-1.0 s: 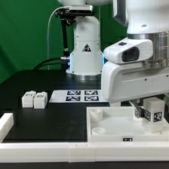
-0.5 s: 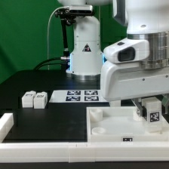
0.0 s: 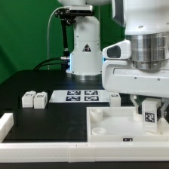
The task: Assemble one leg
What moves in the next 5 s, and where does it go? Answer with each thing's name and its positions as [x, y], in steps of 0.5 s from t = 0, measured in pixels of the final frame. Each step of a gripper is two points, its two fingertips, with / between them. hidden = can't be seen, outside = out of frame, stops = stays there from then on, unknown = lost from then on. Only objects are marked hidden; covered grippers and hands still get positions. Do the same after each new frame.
white table leg with markers: [152, 116] [153, 116] [154, 117] stops
gripper: [145, 113]/[159, 115] [151, 112]/[159, 117] [146, 110]/[167, 119] [141, 113]/outside [140, 116]/outside [143, 116]/[167, 113] [148, 114]/[162, 115] [151, 113]/[159, 117] [154, 112]/[160, 118] [146, 112]/outside [144, 114]/outside

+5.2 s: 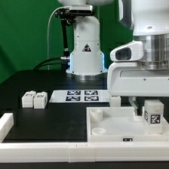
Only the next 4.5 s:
white table leg with markers: [154, 117] [155, 117] [154, 117] [153, 117] [153, 117] [153, 117] [153, 117] [154, 117] [153, 117] [148, 117]
white square tabletop: [127, 124] [127, 125] [127, 125] [127, 124] [127, 124] [127, 124] [127, 124] [127, 124] [126, 123] [121, 122]
gripper: [143, 115]/outside [147, 115]/outside [149, 115]/[163, 116] [150, 115]/[160, 118] [151, 114]/[161, 119] [145, 114]/outside [143, 116]/outside [142, 118]/outside [149, 117]/[163, 116] [139, 116]/[154, 117]

